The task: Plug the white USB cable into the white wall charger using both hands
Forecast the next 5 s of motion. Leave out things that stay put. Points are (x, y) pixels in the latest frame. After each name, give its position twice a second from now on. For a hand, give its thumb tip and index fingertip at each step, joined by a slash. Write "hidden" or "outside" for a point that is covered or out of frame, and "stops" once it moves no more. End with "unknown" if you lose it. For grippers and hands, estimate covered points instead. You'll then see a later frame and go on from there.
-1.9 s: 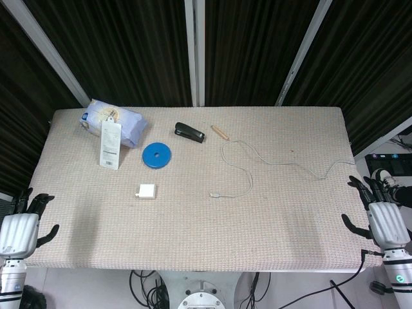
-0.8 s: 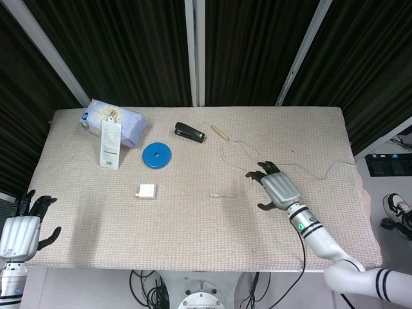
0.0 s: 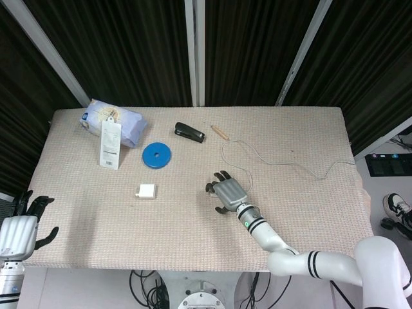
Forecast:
left robot hand: (58, 227)/(54, 199) (59, 227)/(55, 199) (60, 226)/(57, 198) (59, 226)/(55, 198) (59, 226)/(55, 198) (59, 227)/(55, 198) (62, 224)/(59, 196) (85, 213)/(87, 185) (128, 200)/(134, 175) (141, 200)/(146, 177) (144, 201)/(148, 181)
right robot hand: (216, 209)/(207, 191) (218, 221)/(207, 203) (223, 210)/(214, 196) (221, 209)/(216, 200) (220, 209)/(216, 202) (220, 209)/(216, 202) (222, 207)/(218, 202) (232, 197)/(228, 191) (245, 178)/(241, 172) (249, 177)/(245, 171) (250, 179)/(247, 173)

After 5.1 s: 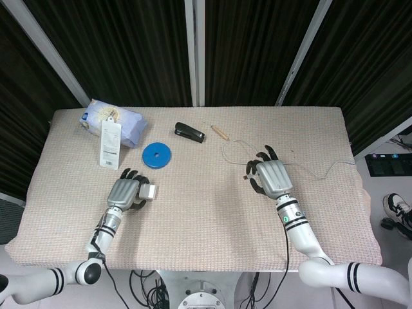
white wall charger: (147, 192) (148, 190) (150, 186) (160, 178) (171, 173) (177, 172) (180, 172) stops
white USB cable: (274, 162) (274, 162) (272, 162) (268, 163) (264, 162) (262, 162) stops
left robot hand: (145, 201)/(149, 182) (146, 199)/(150, 181) (149, 195)/(152, 178) (159, 187)/(162, 169) (171, 182)/(173, 163) (176, 180)/(179, 162) (178, 180)/(181, 162) stops
right robot hand: (250, 179)/(248, 173) (252, 179)/(249, 174) (245, 181)/(241, 175) (222, 182)/(219, 176) (206, 179)/(203, 173) (200, 177)/(198, 172) (197, 175)/(195, 170) (195, 174)/(193, 169) (194, 174)/(192, 169) (193, 174)/(191, 168) (194, 182)/(192, 155)

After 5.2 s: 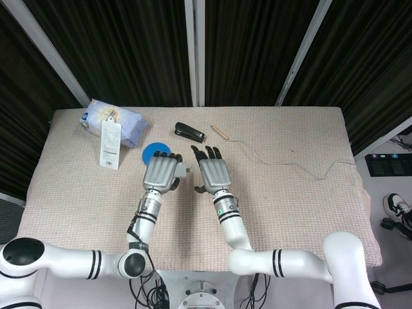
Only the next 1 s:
white wall charger: (178, 170) (161, 178) (163, 183)
left robot hand: (178, 178)/(182, 160) (161, 187)/(164, 169) (147, 185)/(151, 161)
right robot hand: (195, 188)/(192, 146) (227, 183)/(223, 139) (270, 185)/(270, 140)

